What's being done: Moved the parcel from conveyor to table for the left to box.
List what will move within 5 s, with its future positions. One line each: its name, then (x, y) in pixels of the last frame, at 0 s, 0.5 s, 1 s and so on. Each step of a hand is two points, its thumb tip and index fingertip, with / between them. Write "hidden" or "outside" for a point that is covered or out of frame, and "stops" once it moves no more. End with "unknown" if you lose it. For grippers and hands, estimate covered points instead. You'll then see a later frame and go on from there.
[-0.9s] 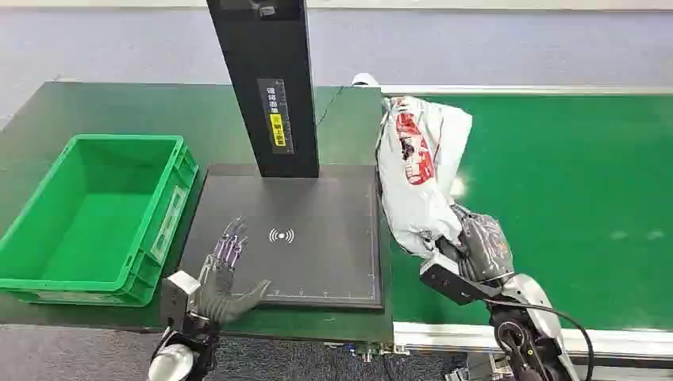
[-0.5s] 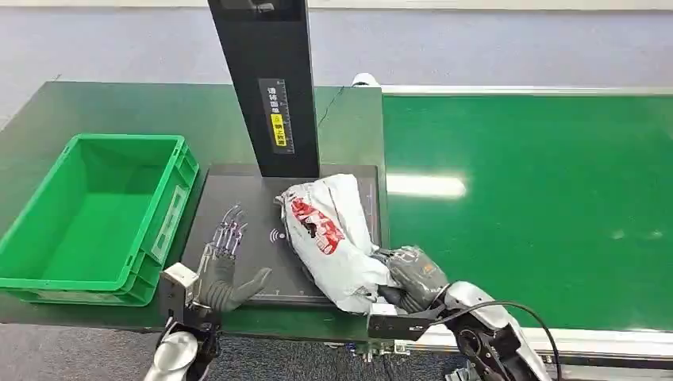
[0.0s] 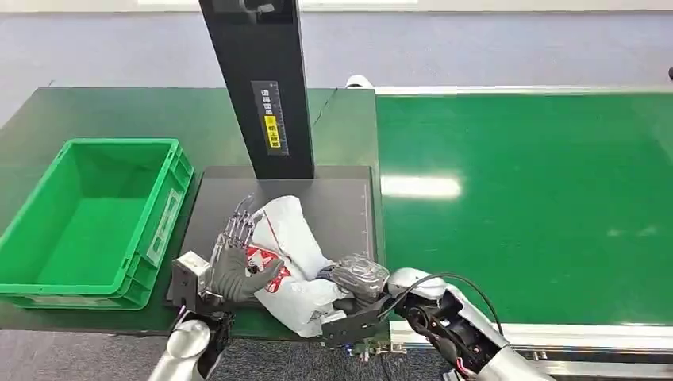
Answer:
white plastic parcel with red print: (293, 266) (278, 268) (273, 262) (268, 255) (273, 255) (280, 254) (280, 254) (272, 243) (265, 233) (258, 223) (188, 199)
left robot hand: (282, 262)/(252, 196) (286, 262)/(260, 193) (291, 264)/(265, 193) (296, 266)/(271, 194) (303, 269)/(283, 195) (307, 263)/(281, 193) (303, 274)/(299, 215) (294, 260)/(293, 216) (285, 247)/(288, 218) (276, 234)/(283, 219) (218, 193)/(215, 179)
right robot hand: (335, 303)/(319, 277) (327, 303)/(308, 277) (321, 295)/(304, 266) (314, 286)/(300, 256) (329, 274)/(314, 217) (334, 279)/(335, 209) (338, 277)/(347, 204) (344, 274)/(360, 200) (349, 271)/(372, 196) (355, 268)/(385, 193) (354, 273)/(384, 196)

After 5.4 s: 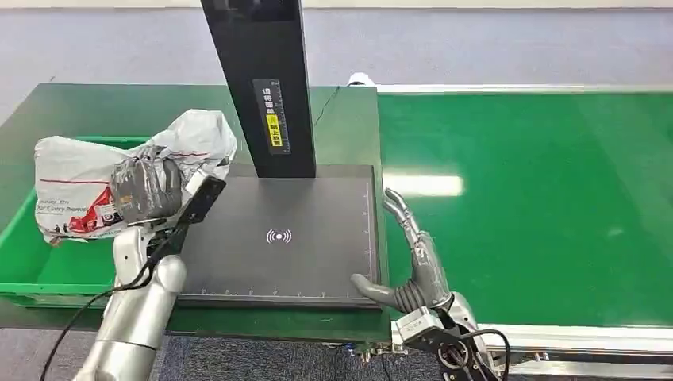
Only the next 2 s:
white plastic parcel with red print: (131, 180) (101, 188) (101, 197) (109, 203) (109, 203)
left robot hand: (171, 161)/(161, 146) (133, 165)/(118, 151) (123, 171)/(99, 143) (161, 182)/(117, 132) (200, 196)/(145, 142)

